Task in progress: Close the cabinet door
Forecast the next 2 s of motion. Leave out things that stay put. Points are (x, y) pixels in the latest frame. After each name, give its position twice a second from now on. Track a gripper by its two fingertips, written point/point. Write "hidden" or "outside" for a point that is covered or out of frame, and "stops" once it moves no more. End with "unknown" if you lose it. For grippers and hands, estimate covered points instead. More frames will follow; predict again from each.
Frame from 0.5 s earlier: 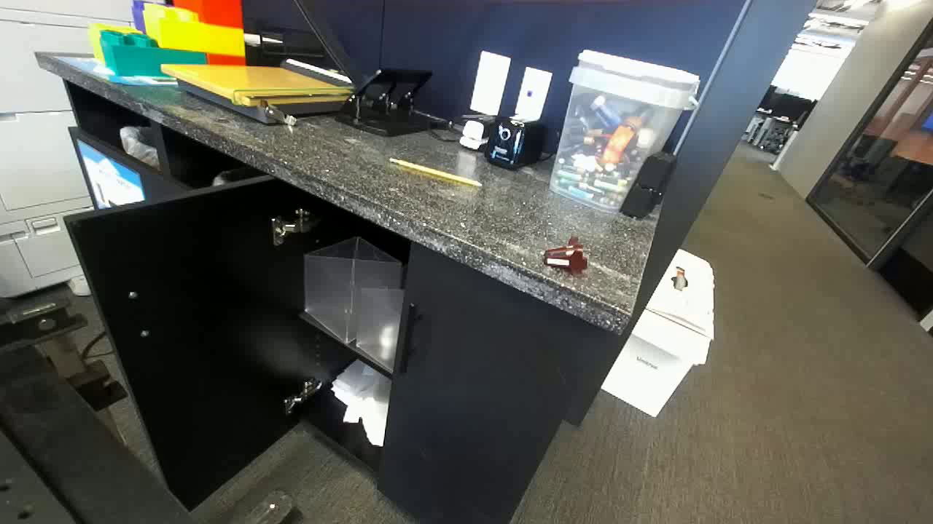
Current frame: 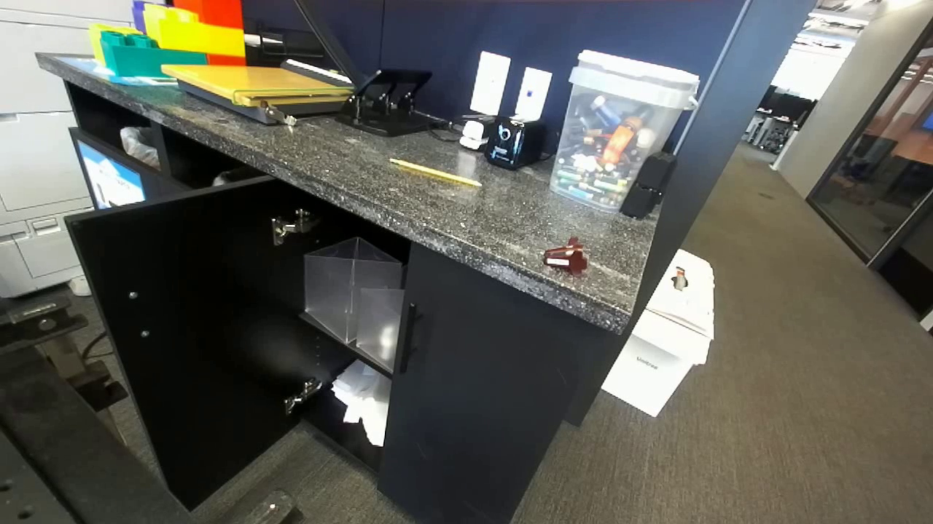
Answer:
black robot gripper: outside outside (83, 105)/(90, 96) (99, 169)/(108, 154) (140, 212)/(145, 196)

